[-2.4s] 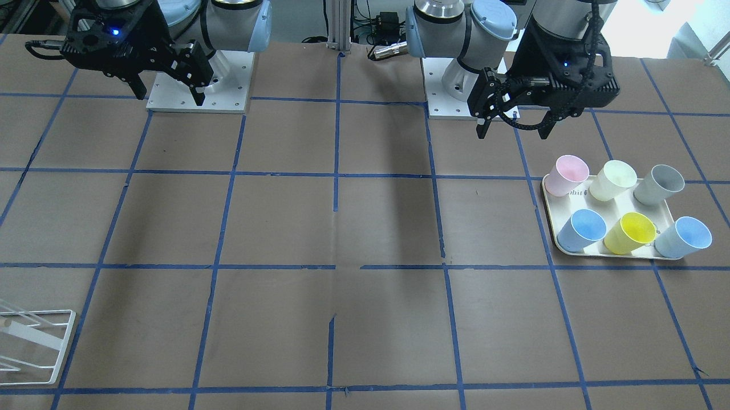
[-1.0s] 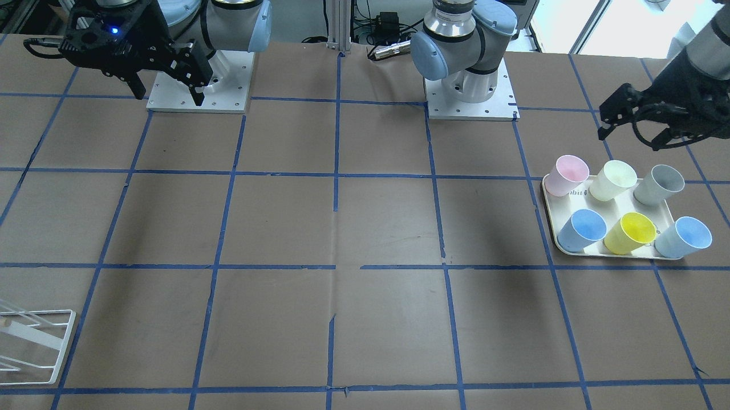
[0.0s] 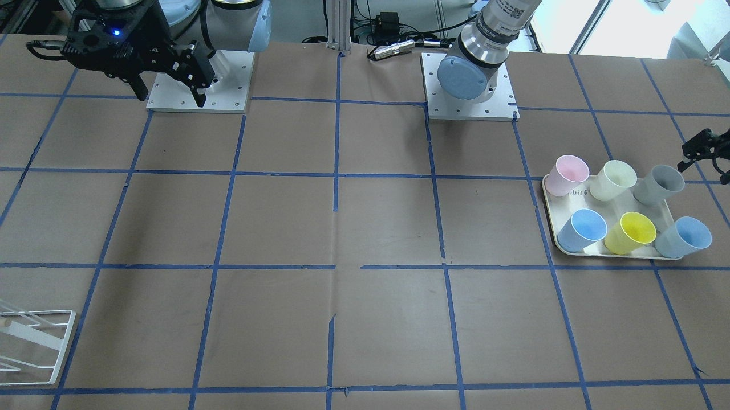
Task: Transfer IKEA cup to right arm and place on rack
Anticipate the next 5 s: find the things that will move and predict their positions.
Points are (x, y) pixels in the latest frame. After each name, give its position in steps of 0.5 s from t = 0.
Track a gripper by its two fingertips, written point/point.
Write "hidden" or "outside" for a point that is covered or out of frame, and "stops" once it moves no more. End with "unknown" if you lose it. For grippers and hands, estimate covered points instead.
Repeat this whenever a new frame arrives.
grey plastic cup: (658, 184) (658, 184) (657, 184) (656, 184) (660, 181) (665, 177) (699, 130) (591, 104) (476, 80) (392, 59) (362, 46)
robot's left gripper: (719, 180)/(680, 169) (708, 191)/(672, 180) (700, 190)/(667, 180) (687, 188)/(664, 182) (675, 183)/(674, 183) (698, 173)/(697, 173) (725, 136)/(723, 135) (613, 127)/(611, 126) (480, 103)/(480, 102) (400, 71)/(399, 70) (366, 62)/(365, 60)
robot's right gripper: (199, 102)/(146, 95) (224, 95)/(174, 94) (279, 70)/(236, 84) (319, 38)/(285, 64) (335, 23)/(314, 61) (324, 40)/(318, 78) (318, 39)/(324, 78) (315, 36)/(322, 81) (297, 48)/(306, 93) (292, 70)/(302, 110) (290, 80)/(301, 113)

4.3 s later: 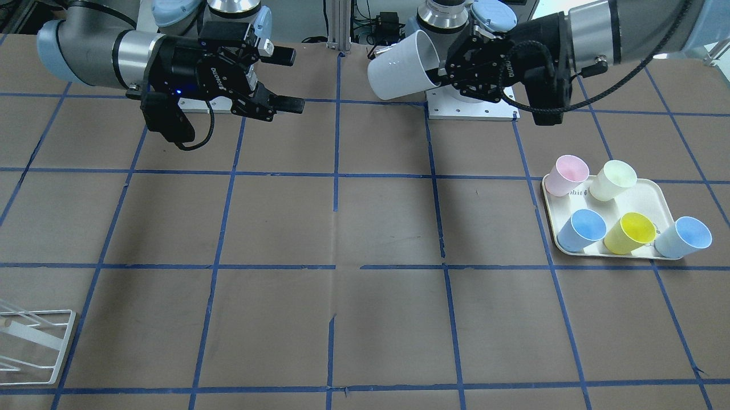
grey plastic cup: (404, 65) (371, 50) (351, 41) (334, 33) (321, 27) (321, 25) stops
robot's left gripper: (423, 82)/(422, 80) (377, 65)/(377, 63) (343, 52)/(343, 50) (336, 51)/(336, 49) (336, 46)/(335, 44) (335, 42)/(335, 40) (335, 40)/(334, 38) stops
robot's right gripper: (293, 58)/(302, 102) (290, 80)/(301, 115) (291, 72)/(303, 103) (291, 52)/(303, 83) (295, 38)/(306, 68) (299, 28)/(307, 59) (300, 21)/(308, 51) (301, 18)/(309, 46) (304, 14)/(311, 40) (307, 15)/(313, 37) (310, 15)/(315, 34)

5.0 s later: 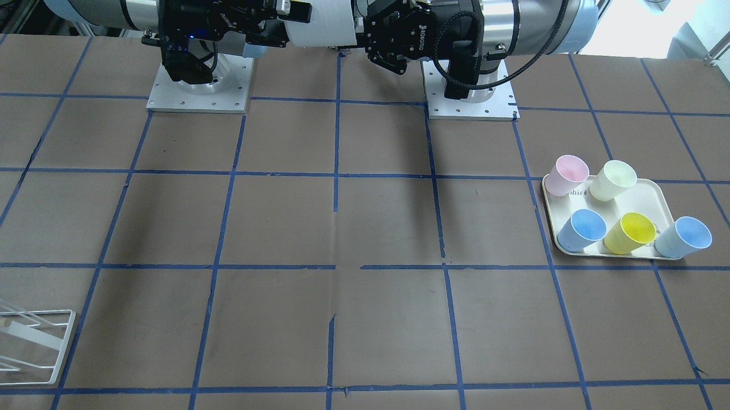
grey plastic cup: (321, 19) (319, 19) (297, 25) (223, 50) (146, 92) (73, 138) (28, 196) (1, 239) (0, 259) (1, 277) (4, 284)
robot's left gripper: (335, 38)/(334, 33) (337, 46)/(334, 24) (351, 59)/(346, 9) (383, 85)/(367, 47) (439, 143)/(406, 125) (490, 174)/(439, 168) (506, 174)/(449, 171) (525, 159)/(470, 157) (541, 157)/(486, 157) stops
robot's right gripper: (309, 15)/(315, 34) (309, 11)/(314, 31) (281, 24)/(290, 43) (213, 45)/(222, 63) (157, 80)/(144, 92) (78, 130)/(47, 132) (10, 180)/outside outside outside outside outside

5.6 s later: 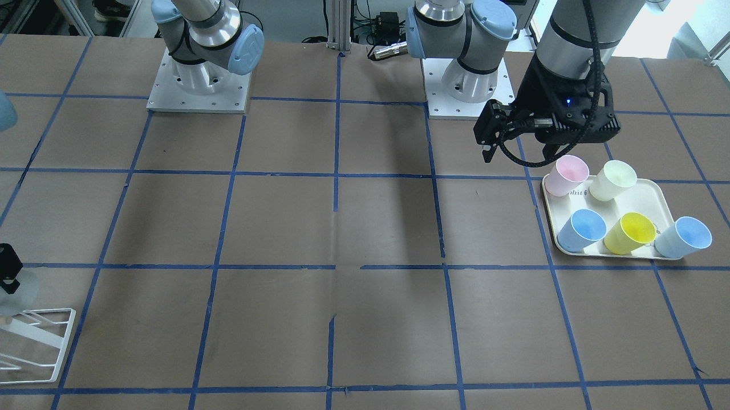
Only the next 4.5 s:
robot's right gripper: (11, 285)/outside (15, 286)/outside (17, 282)/outside (15, 240)/outside (61, 150)/(8, 148) (142, 99)/(89, 95) (182, 86)/(132, 81) (190, 105)/(139, 99) (202, 114)/(150, 109) (199, 115)/(146, 109)

